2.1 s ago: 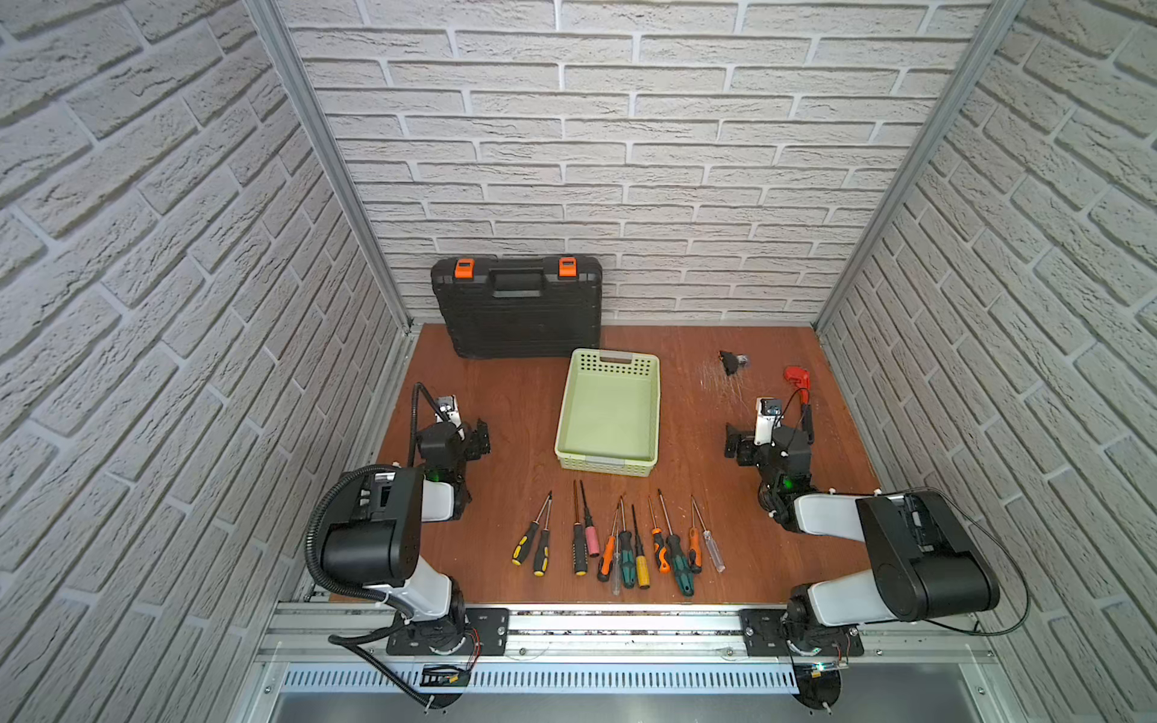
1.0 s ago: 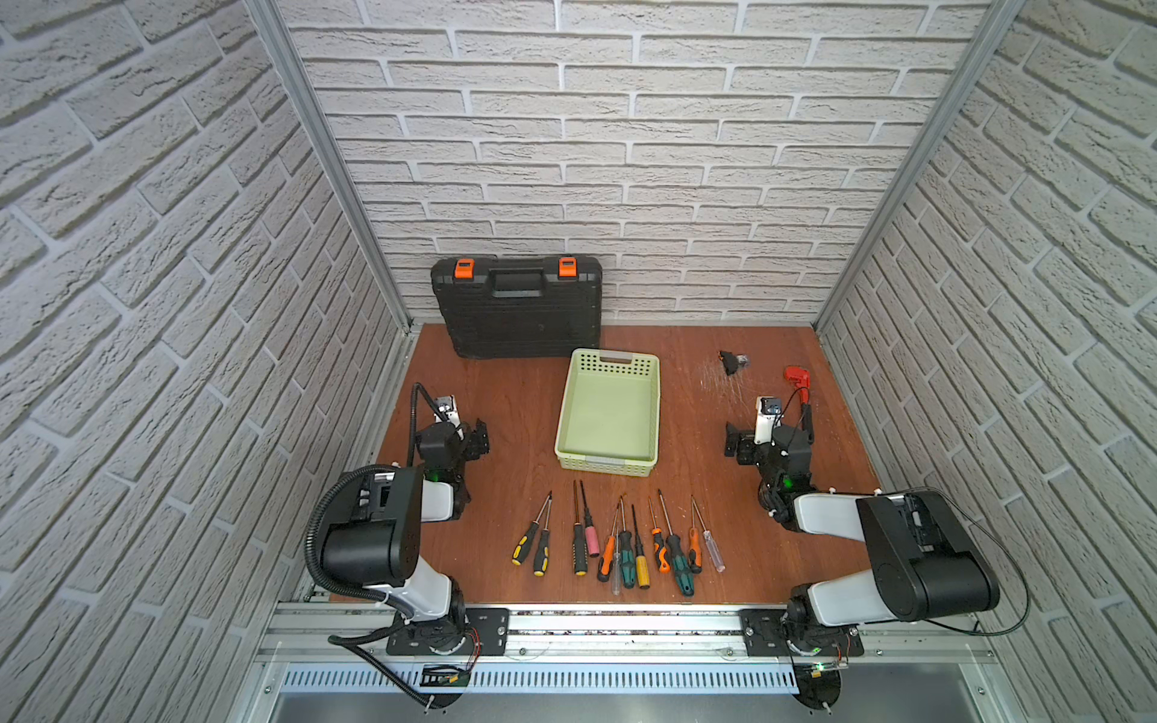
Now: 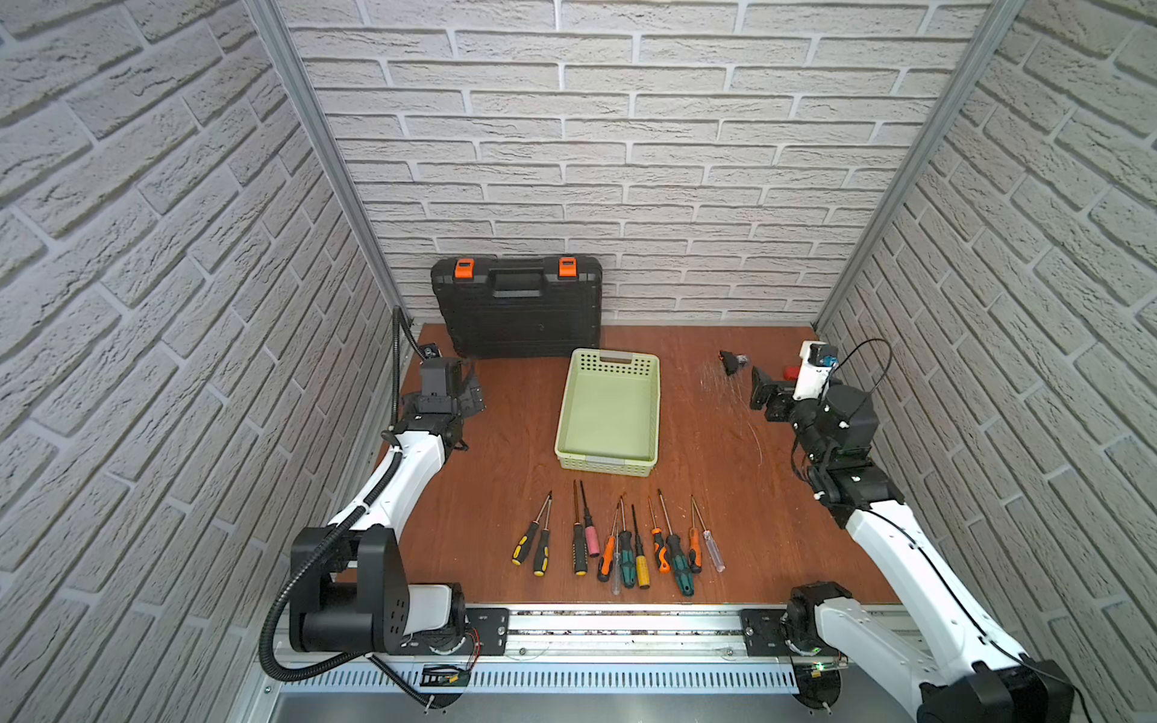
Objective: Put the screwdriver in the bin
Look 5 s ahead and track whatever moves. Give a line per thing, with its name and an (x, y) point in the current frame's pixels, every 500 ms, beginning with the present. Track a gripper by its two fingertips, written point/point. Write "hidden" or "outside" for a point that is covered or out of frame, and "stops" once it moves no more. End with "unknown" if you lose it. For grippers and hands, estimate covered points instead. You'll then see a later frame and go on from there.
clear-handled screwdriver: (711, 542) (711, 542) (711, 542) (711, 542) (711, 542) (711, 542) (714, 530) (662, 416) (619, 409) (610, 413) (607, 418)
robot's left gripper: (423, 401)/(468, 388) (455, 419)/(501, 408) (454, 428)/(499, 415) (453, 429)/(498, 416) (453, 431)/(498, 418) (451, 432)/(496, 418) (448, 433)/(494, 419) (455, 439)/(499, 424) (456, 450)/(500, 433) (455, 454)/(500, 439) (467, 458)/(511, 444)
robot's right gripper: (753, 369)/(800, 370) (705, 469)/(741, 467) (710, 532)/(736, 530) (704, 549)/(725, 547) (700, 546)/(716, 544) (706, 545)/(713, 544) (709, 530)/(716, 529) (653, 417)/(660, 417) (613, 420)/(618, 420) (607, 417)/(612, 417) (603, 413)/(617, 412)

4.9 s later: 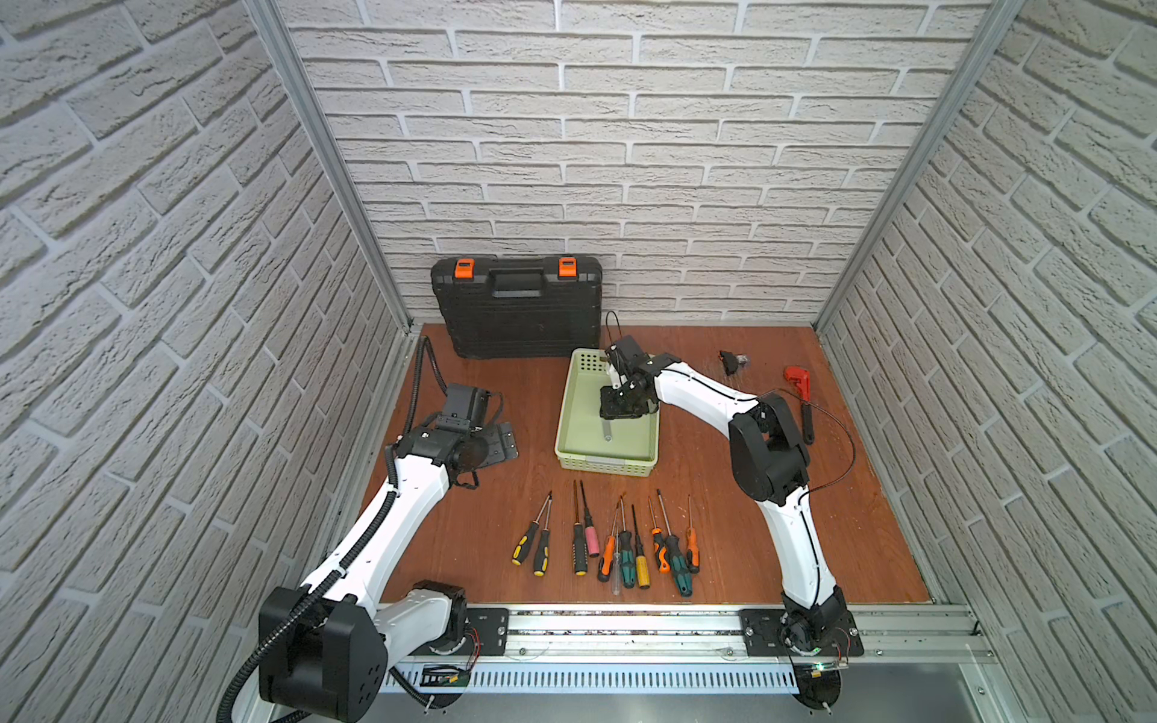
yellow and black screwdriver: (530, 535) (530, 535) (530, 535) (530, 535) (526, 536) (533, 495) (557, 420) (592, 406) (589, 419) (593, 420) (598, 423)
robot's left gripper: (465, 458)/(509, 443) (501, 489)/(535, 482) (503, 544)/(537, 539) (506, 547)/(536, 543) (522, 544)/(532, 542) (522, 515)/(531, 513) (564, 415)/(573, 414) (593, 415)/(600, 415) (588, 428)/(595, 428) (590, 424)/(599, 424) (582, 407)/(604, 406)
robot's right gripper: (603, 413)/(617, 413) (618, 380)/(634, 378) (632, 400)/(647, 397) (632, 406)/(646, 402) (633, 411)/(647, 408) (632, 409)/(646, 406) (648, 410)/(662, 407) (684, 443)/(700, 441) (691, 488)/(707, 487) (688, 501)/(705, 501) (688, 507)/(706, 507)

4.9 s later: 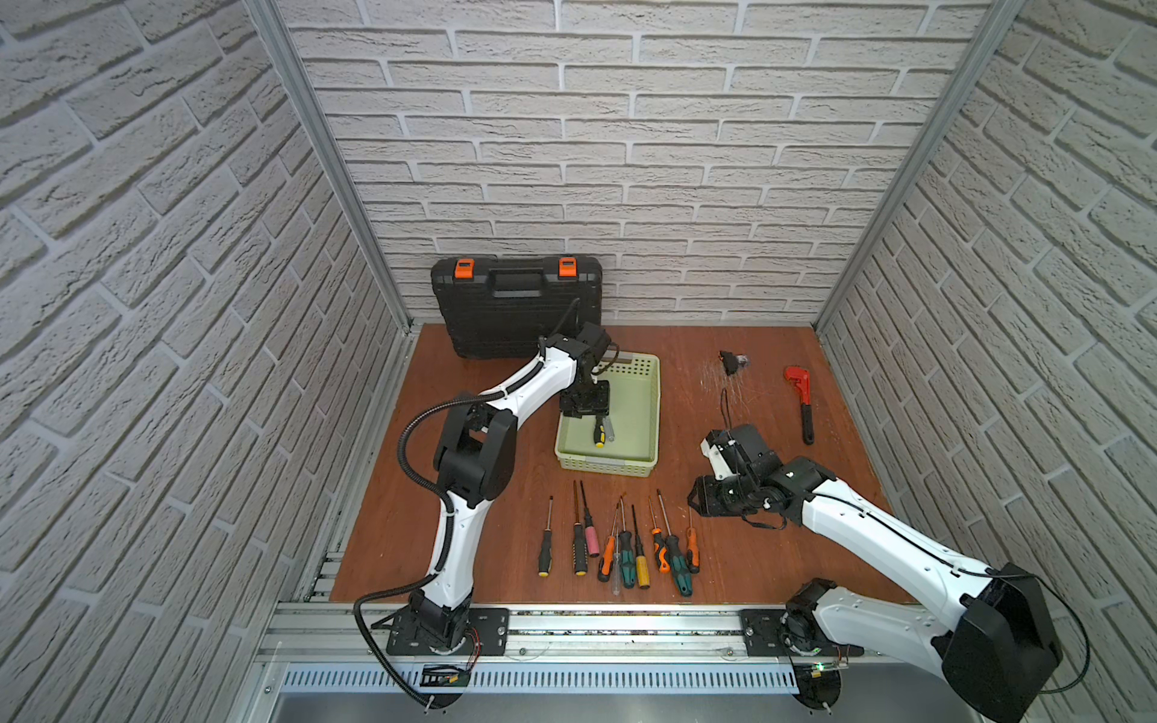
orange and black screwdriver: (692, 544) (692, 544) (692, 544) (694, 542) (703, 534) (686, 468) (638, 424) (631, 422) (631, 429) (619, 433) (616, 434)
robot's left gripper: (585, 416)/(606, 415) (558, 409)/(583, 409) (524, 416)/(550, 414) (517, 419)/(544, 416) (515, 418)/(541, 415) (511, 417)/(538, 412) (493, 425)/(522, 421) (490, 431)/(518, 428) (486, 432)/(515, 429) (487, 436)/(517, 432) (509, 478)/(535, 476)
robot's right gripper: (688, 502)/(706, 502) (686, 527)/(704, 526) (689, 538)/(705, 536) (684, 541)/(697, 539) (695, 538)/(702, 537) (680, 449)/(686, 450) (632, 419)/(638, 419) (625, 421)/(631, 420) (625, 427)/(630, 426) (619, 423)/(632, 421) (614, 386)/(627, 384)

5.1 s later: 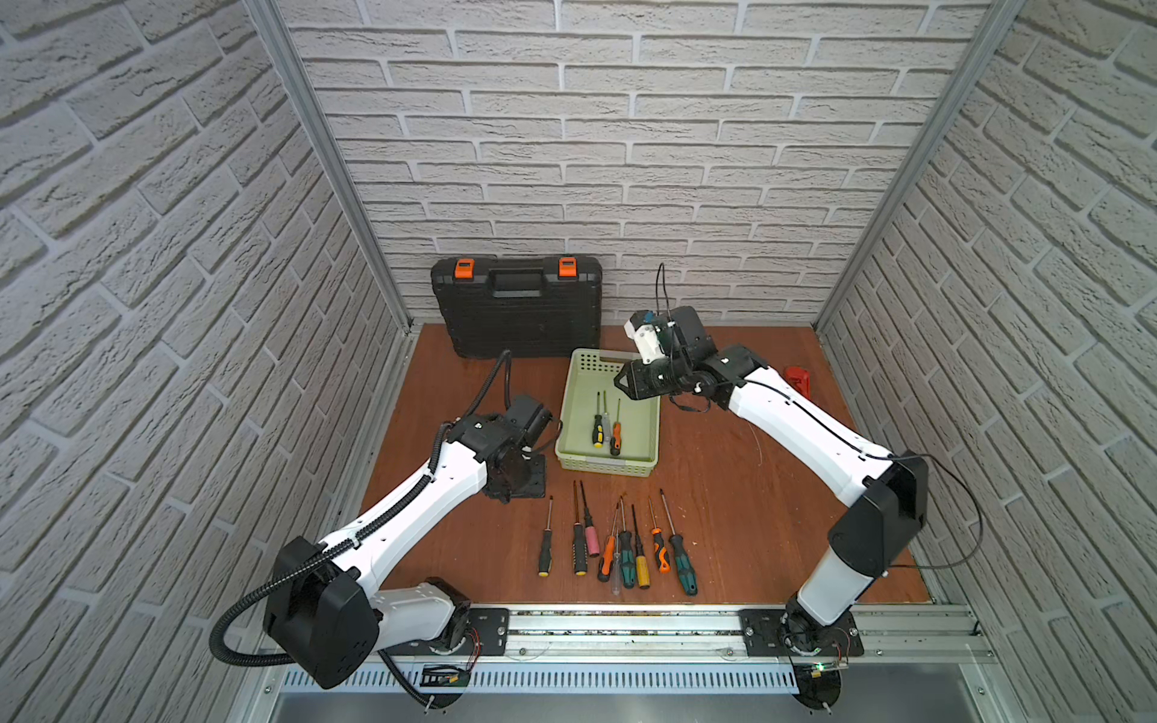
black screwdriver with yellow cap: (546, 544) (546, 544) (546, 544) (546, 544) (544, 466) (582, 396) (584, 409) (586, 418) stops
robot's left gripper: (515, 489)/(541, 488) (528, 538)/(553, 539) (536, 547)/(557, 547) (543, 547)/(551, 546) (542, 468)/(550, 467) (581, 395)/(588, 396) (583, 412)/(589, 413) (586, 420)/(593, 421) (581, 419)/(596, 420) (567, 400)/(587, 400) (545, 419)/(571, 418)
robot's right gripper: (616, 382)/(629, 380) (631, 412)/(644, 409) (628, 409)/(640, 407) (628, 410)/(640, 407) (634, 411)/(647, 408) (655, 435)/(669, 431) (673, 466)/(688, 462) (672, 474)/(688, 470) (671, 476)/(688, 473) (675, 524)/(692, 518) (674, 549)/(693, 542)

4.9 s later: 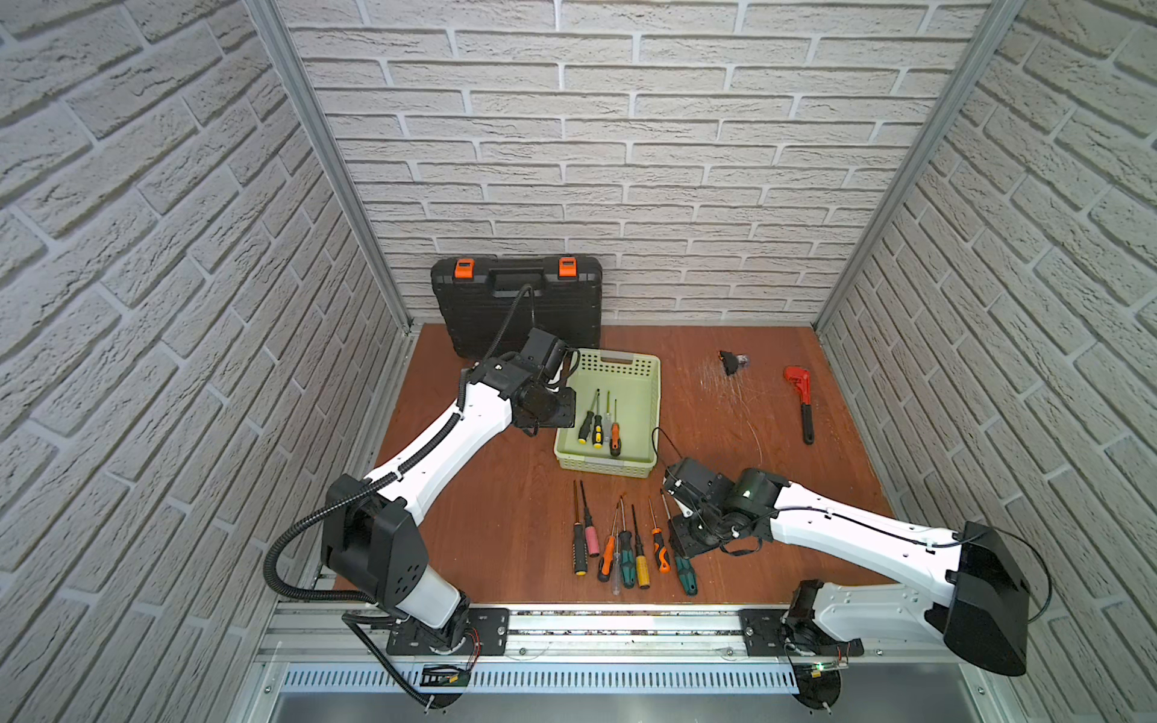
large green and black screwdriver: (680, 555) (680, 555) (682, 554) (691, 552) (694, 495) (656, 445) (627, 421) stops
robot's left gripper: (549, 416)/(574, 416) (535, 423)/(561, 422) (531, 422)/(557, 421) (525, 424)/(551, 422) (513, 429)/(540, 426) (503, 436)/(530, 434) (488, 450)/(516, 447) (489, 454)/(517, 451) (484, 452)/(513, 448) (489, 458)/(517, 453) (550, 513)/(575, 514)
robot's right gripper: (673, 544)/(692, 538) (671, 549)/(689, 543) (674, 553)/(688, 549) (680, 554)/(690, 551) (688, 496)/(700, 494) (634, 424)/(645, 423) (620, 421)/(630, 420) (619, 422)/(628, 421) (621, 425)/(630, 424) (619, 416)/(633, 414) (624, 387)/(639, 384)

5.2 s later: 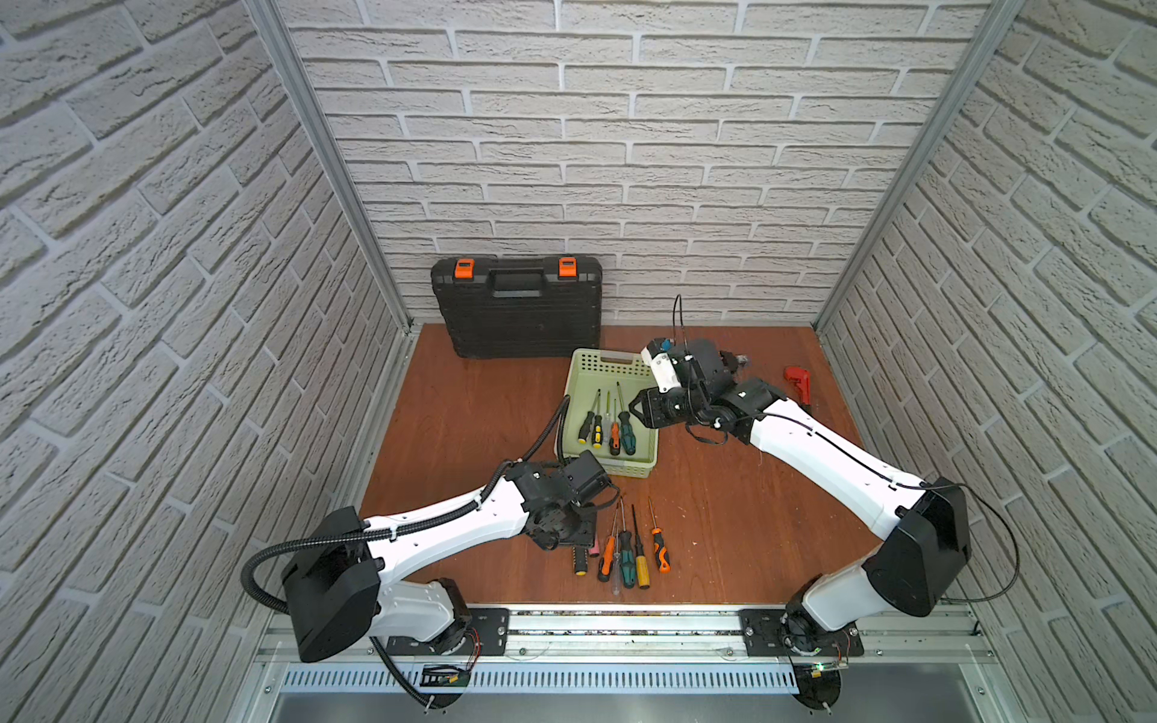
long black screwdriver with yellow cap: (578, 539) (578, 539) (577, 539) (572, 516) (565, 469) (576, 411) (586, 415) (589, 422) stops
robot's left gripper: (565, 536)/(591, 536) (563, 549)/(586, 547) (564, 553)/(584, 550) (567, 554)/(579, 553) (558, 507)/(570, 505) (588, 401)/(599, 402) (586, 429)/(596, 430) (586, 434)/(596, 435) (584, 425)/(603, 426) (562, 420)/(586, 420) (523, 460)/(549, 458)
robot's right gripper: (630, 408)/(645, 404) (633, 420)/(647, 417) (632, 423)/(646, 420) (629, 422)/(643, 419) (632, 426)/(646, 423) (664, 437)/(679, 434) (681, 468)/(696, 465) (668, 489)/(683, 486) (662, 495)/(677, 490) (659, 509)/(676, 503) (652, 550)/(673, 542)

